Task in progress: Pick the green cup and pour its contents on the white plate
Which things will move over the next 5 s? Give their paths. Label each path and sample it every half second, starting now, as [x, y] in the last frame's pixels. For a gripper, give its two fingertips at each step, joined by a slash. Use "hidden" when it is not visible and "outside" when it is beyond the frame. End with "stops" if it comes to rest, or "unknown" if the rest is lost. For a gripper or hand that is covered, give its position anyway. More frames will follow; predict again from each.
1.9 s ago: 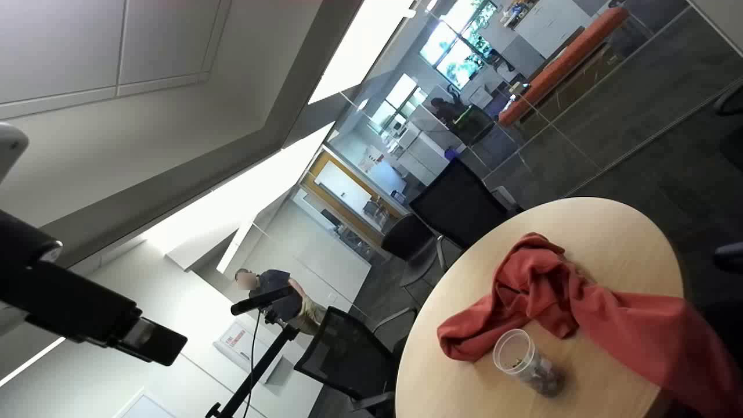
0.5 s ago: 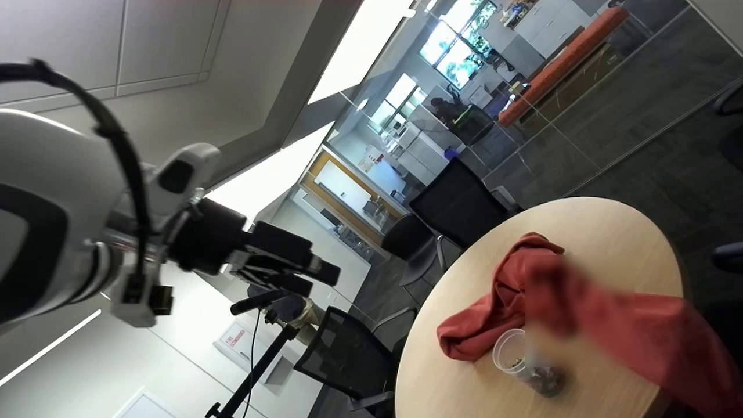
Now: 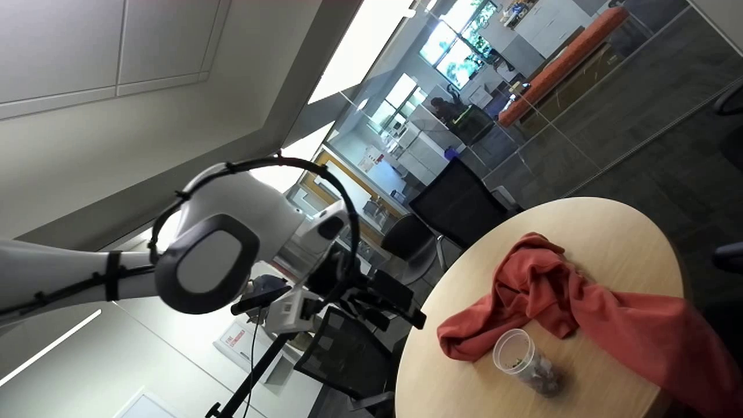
clear plastic cup: [527, 362] [527, 362] [527, 362] [527, 362] [527, 362] [527, 362] [526, 363] [523, 363] [520, 352] [518, 336] [534, 337]
wrapped candies: [540, 374] [540, 374] [540, 374] [540, 374] [540, 374] [540, 374] [538, 374] [535, 374] [533, 360] [533, 342] [549, 344]
gripper: [422, 322]/[388, 325] [440, 324]/[406, 326] [464, 321]/[429, 324] [509, 332]/[472, 330] [537, 336]/[499, 330] [560, 360]/[519, 350] [563, 366]/[536, 358] [548, 364]/[546, 363] [532, 350]/[531, 349] [529, 329]/[528, 329] [535, 334]/[534, 334]

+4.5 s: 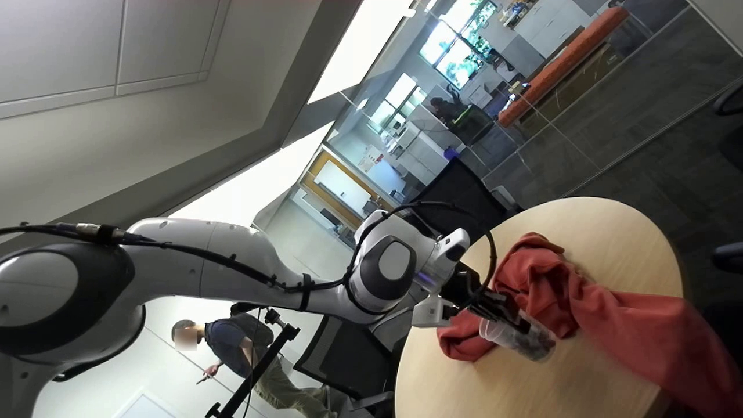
clear plastic cup: [517, 336] [533, 337] [549, 339] [562, 340] [567, 340] [569, 330] [563, 318] [561, 316] [563, 318] [561, 315] [559, 311]
wrapped candies: [532, 341] [547, 343] [563, 346] [576, 347] [581, 346] [583, 332] [577, 319] [574, 317] [574, 318] [570, 330] [566, 346]
gripper: [529, 330]/[528, 330] [534, 333]/[533, 334] [556, 335]/[555, 336] [561, 335]/[561, 336] [566, 336]/[565, 337] [570, 330]/[570, 330] [551, 311]/[552, 311] [554, 319]/[555, 319] [549, 318]/[550, 318] [546, 312]/[548, 313] [545, 309]/[546, 310]

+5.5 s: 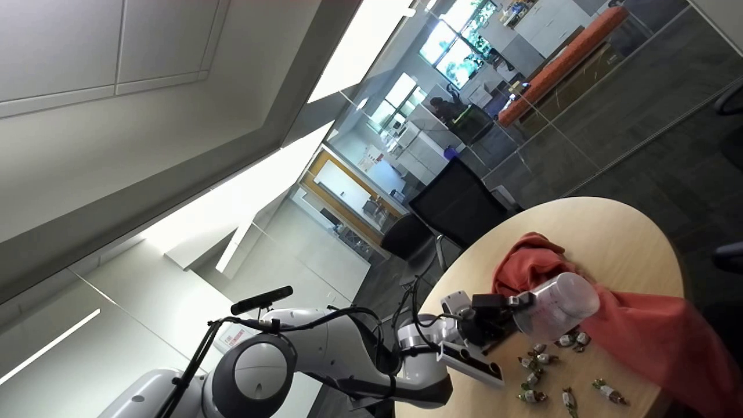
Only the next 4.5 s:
clear plastic cup: [555, 307] [549, 303] [562, 313] [552, 301] [525, 303] [473, 325] [438, 374] [448, 389] [463, 391] [474, 391]
gripper: [535, 301]/[536, 302] [526, 296]/[528, 296] [545, 305]/[546, 305] [543, 284]/[543, 284] [531, 288]/[531, 289] [479, 313]/[478, 313] [448, 366]/[447, 367] [460, 384]/[459, 384] [479, 377]/[478, 377] [488, 375]/[475, 380]

